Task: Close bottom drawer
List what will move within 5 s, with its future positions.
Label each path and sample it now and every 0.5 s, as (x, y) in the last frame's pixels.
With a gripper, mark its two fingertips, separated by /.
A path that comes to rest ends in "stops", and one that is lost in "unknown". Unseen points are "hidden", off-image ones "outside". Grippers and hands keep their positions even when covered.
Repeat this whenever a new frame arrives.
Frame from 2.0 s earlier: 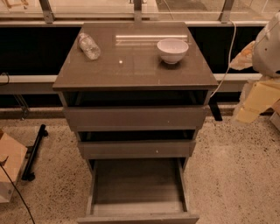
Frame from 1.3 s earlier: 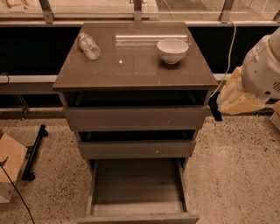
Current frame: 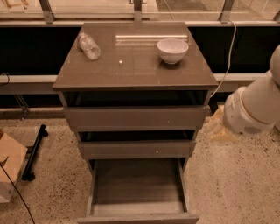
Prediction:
robot gripper with yellow fingers: (206, 131)/(208, 137) (204, 151)/(206, 158) (203, 165)/(205, 172) (201, 173)/(203, 180) (197, 179)/(198, 185) (194, 184)/(195, 191) (193, 187)/(194, 194) (192, 192)/(194, 198) (191, 198)/(192, 205) (190, 203)/(191, 209) (188, 206)/(190, 212)

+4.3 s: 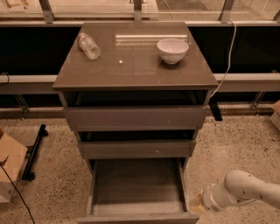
gray drawer: (138, 193) (138, 193) (138, 193) (138, 193) (138, 193) (138, 193) (138, 191) (138, 189) (138, 187) (138, 179) (138, 179)
robot gripper with yellow fingers: (190, 203)/(192, 209) (189, 205)/(191, 211) (187, 209)/(189, 214) (185, 214)/(187, 218) (184, 219)/(186, 222) (182, 222)/(184, 222) (179, 221)/(181, 222) (179, 220)/(180, 222) (177, 217)/(179, 222) (175, 208)/(176, 212) (174, 207)/(175, 210)

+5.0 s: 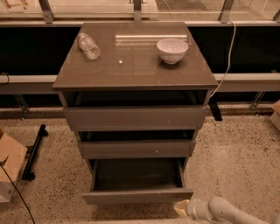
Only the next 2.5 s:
gray drawer: (138, 179) (138, 176) (138, 174) (138, 171) (138, 168) (138, 167)
robot gripper with yellow fingers: (174, 207)/(175, 210) (169, 198)/(170, 201) (164, 189)/(165, 192) (160, 182)/(161, 185) (159, 178)/(159, 181) (160, 176)/(156, 187)

